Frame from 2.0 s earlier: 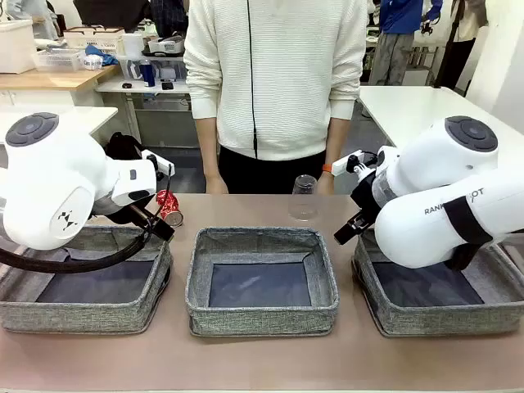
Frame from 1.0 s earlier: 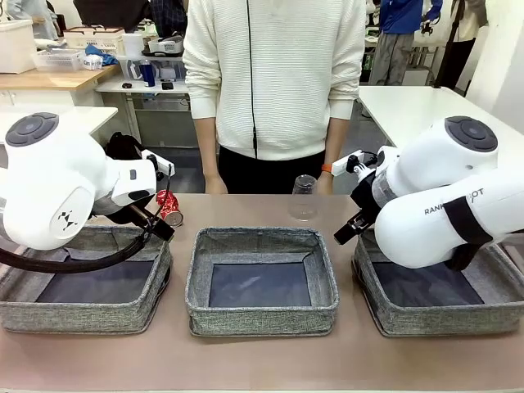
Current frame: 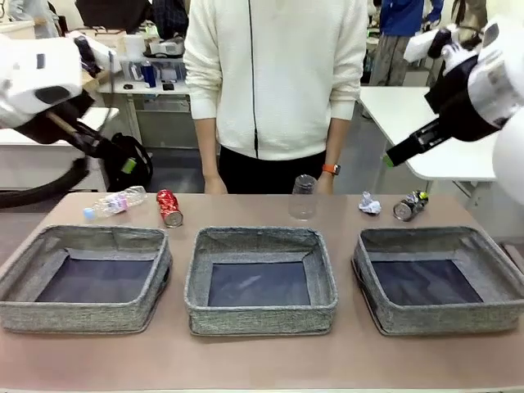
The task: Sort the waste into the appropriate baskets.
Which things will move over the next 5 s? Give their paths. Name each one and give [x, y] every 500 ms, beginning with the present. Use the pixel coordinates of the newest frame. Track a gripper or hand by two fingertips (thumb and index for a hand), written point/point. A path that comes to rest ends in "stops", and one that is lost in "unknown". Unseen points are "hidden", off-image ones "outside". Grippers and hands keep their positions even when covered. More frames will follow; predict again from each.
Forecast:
hand on the right: [316, 202]/[320, 214] [316, 202]/[320, 214] [315, 202]/[319, 214] [315, 202]/[319, 214] [314, 201]/[318, 213] [330, 177]/[340, 186] [333, 170]/[353, 185] [336, 165]/[363, 185] stops
robot's left gripper: [129, 170]/[94, 147] [137, 186]/[114, 177] outside/[19, 183] outside outside outside stops
robot's right gripper: [423, 140]/[385, 160] [412, 156]/[378, 160] [471, 158]/[473, 118] [503, 167]/[517, 118] [500, 166]/[512, 117] [501, 167]/[513, 118] [501, 166]/[513, 118] [501, 167]/[513, 118] [465, 178]/[453, 142] [407, 179]/[373, 172] [404, 180]/[370, 173]

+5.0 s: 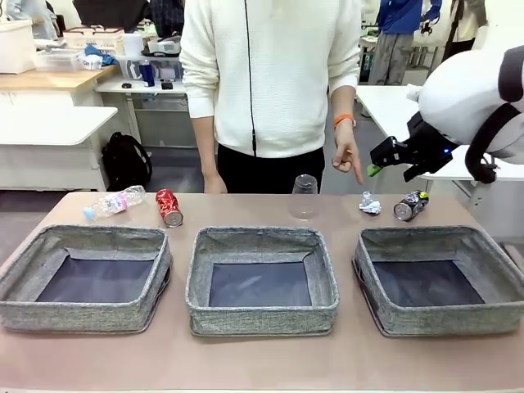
crumpled white paper: [370, 205] [370, 205] [370, 205] [370, 205] [370, 205] [366, 204] [362, 204] [383, 195] [404, 185] [420, 189] [401, 175]
hand on the left: [226, 201]/[219, 212] [226, 201]/[219, 212] [226, 201]/[219, 212] [226, 201]/[219, 212] [226, 201]/[219, 212] [226, 201]/[219, 212] [225, 201]/[219, 212] [223, 201]/[217, 212] [221, 201]/[215, 212] [211, 202]/[205, 213] [202, 199]/[195, 210]
hand on the right: [335, 165]/[361, 184] [335, 165]/[360, 183] [334, 164]/[359, 183] [333, 164]/[357, 184] [332, 165]/[355, 184] [331, 165]/[354, 184] [330, 165]/[354, 184] [323, 177]/[339, 193] [316, 190]/[324, 201] [298, 197]/[303, 207] [293, 195]/[298, 206]
robot's right gripper: [404, 180]/[370, 173] [407, 188]/[375, 185] [386, 201]/[357, 199] [382, 210]/[354, 210] [371, 212]/[362, 212] [368, 213]/[367, 213] [369, 211]/[366, 211] [369, 211]/[367, 211] [407, 195]/[404, 195] [437, 199]/[433, 199] [423, 190]/[419, 190]

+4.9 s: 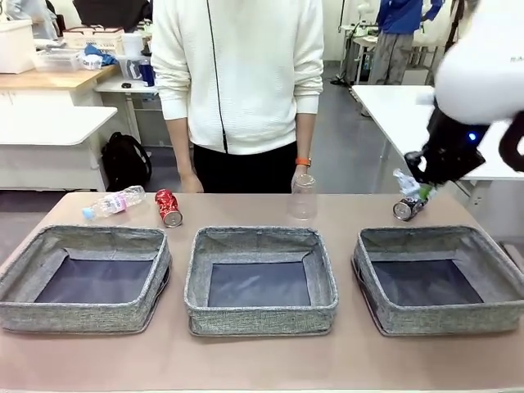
crumpled white paper: [412, 186] [359, 132] [276, 72] [260, 60] [260, 60] [260, 60] [260, 60] [260, 60] [260, 60] [260, 60] [314, 82]
hand on the left: [202, 199]/[196, 210] [201, 198]/[194, 210] [214, 200]/[208, 212] [231, 201]/[224, 212] [229, 199]/[222, 211] [224, 199]/[217, 210] stops
hand on the right: [292, 195]/[298, 205] [294, 197]/[299, 208] [306, 200]/[310, 211] [320, 202]/[325, 213] [317, 204]/[320, 215] [313, 203]/[317, 215] [327, 194]/[340, 208] [346, 183]/[370, 200] [364, 172]/[400, 192] stops
robot's right gripper: [430, 197]/[426, 197] [385, 143]/[379, 144] [292, 78]/[286, 78] [282, 70]/[276, 70] [283, 70]/[276, 70] [283, 70]/[277, 70] [283, 70]/[277, 70] [283, 70]/[277, 70] [283, 70]/[277, 70] [283, 70]/[277, 70] [343, 94]/[337, 95]

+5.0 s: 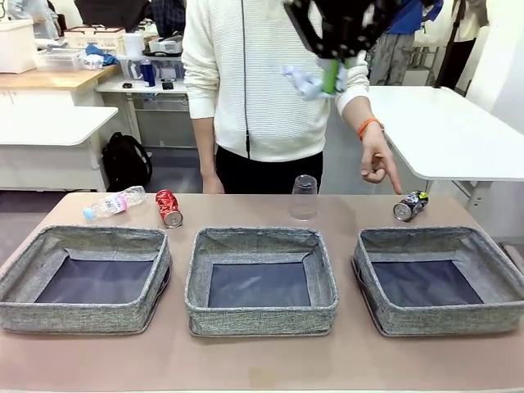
crumpled white paper: [314, 82] [409, 207] [446, 263] [443, 273] [440, 291] [435, 299] stops
hand on the left: [224, 201]/[217, 212] [222, 201]/[216, 212] [222, 201]/[215, 212] [222, 201]/[215, 212] [222, 201]/[215, 212] [220, 201]/[214, 212] [215, 202]/[209, 214] [207, 203]/[201, 215] [199, 203]/[192, 215] [207, 203]/[200, 215] [215, 203]/[208, 215]
hand on the right: [364, 173]/[400, 194] [363, 173]/[398, 195] [363, 174]/[398, 195] [364, 174]/[399, 195] [365, 175]/[399, 196] [362, 173]/[390, 191] [348, 167]/[353, 176] [322, 184]/[326, 195] [295, 202]/[300, 213] [301, 203]/[305, 214] [306, 204]/[311, 215]
robot's right gripper: [343, 94]/[337, 95] [452, 228]/[447, 228] [462, 262]/[457, 261] [465, 254]/[459, 253] [474, 256]/[448, 250] [486, 253]/[435, 241] [432, 216]/[392, 186] [422, 159]/[423, 103] [479, 178]/[515, 123] stops

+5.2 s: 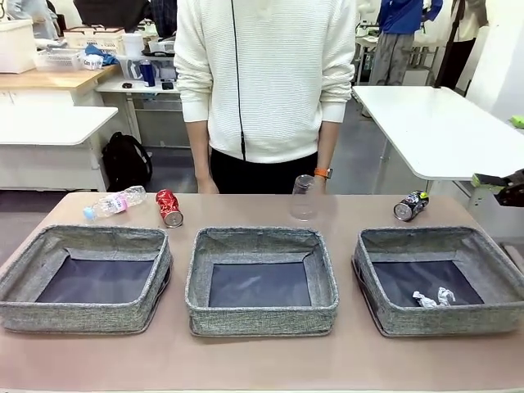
hand on the left: [218, 203]/[211, 214] [198, 187]/[185, 200] [177, 170]/[159, 185] [162, 157]/[139, 173] [163, 158]/[140, 173] [165, 158]/[142, 173] [167, 158]/[144, 173] [169, 159]/[146, 173] [170, 159]/[148, 173] [172, 159]/[150, 174] [175, 160]/[154, 176]
robot's left gripper: outside outside outside outside outside [68, 172]/[57, 176] [89, 190]/[70, 167] [86, 197]/[68, 175] [105, 186]/[95, 171] [118, 192]/[107, 179] [126, 210]/[115, 198]

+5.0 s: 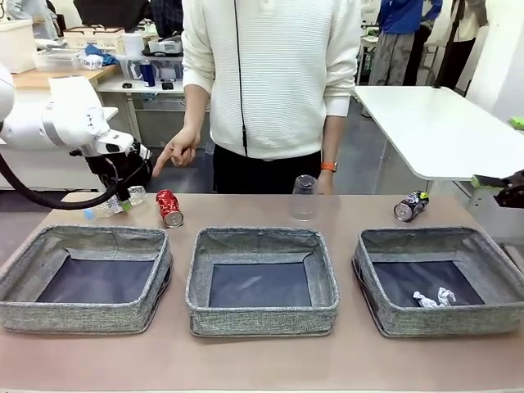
clear plastic bottle with blue cap: [116, 203] [116, 203] [116, 202] [112, 197] [102, 185] [91, 173] [87, 172] [86, 172] [93, 163] [156, 112] [210, 88]
hand on the left: [175, 160]/[154, 176] [178, 161]/[157, 177] [178, 162]/[157, 178] [176, 164]/[155, 179] [174, 165]/[154, 178] [172, 167]/[154, 178] [179, 178]/[165, 189] [188, 191]/[178, 202] [194, 199]/[186, 210] [200, 199]/[192, 211] [210, 200]/[202, 211]
hand on the right: [314, 201]/[318, 213] [314, 202]/[318, 213] [314, 202]/[318, 214] [314, 202]/[318, 214] [312, 202]/[316, 213] [310, 201]/[314, 213] [304, 201]/[308, 212] [297, 200]/[301, 212] [293, 200]/[298, 211] [299, 200]/[303, 212] [306, 201]/[310, 212]
robot's left gripper: [126, 210]/[115, 198] [129, 212]/[119, 200] [123, 210]/[121, 207] [122, 208]/[120, 205] [119, 211]/[119, 211] [105, 192]/[105, 192] [106, 174]/[106, 174] [108, 184]/[108, 184] [104, 181]/[104, 181] [166, 137]/[166, 137] [236, 101]/[236, 101]

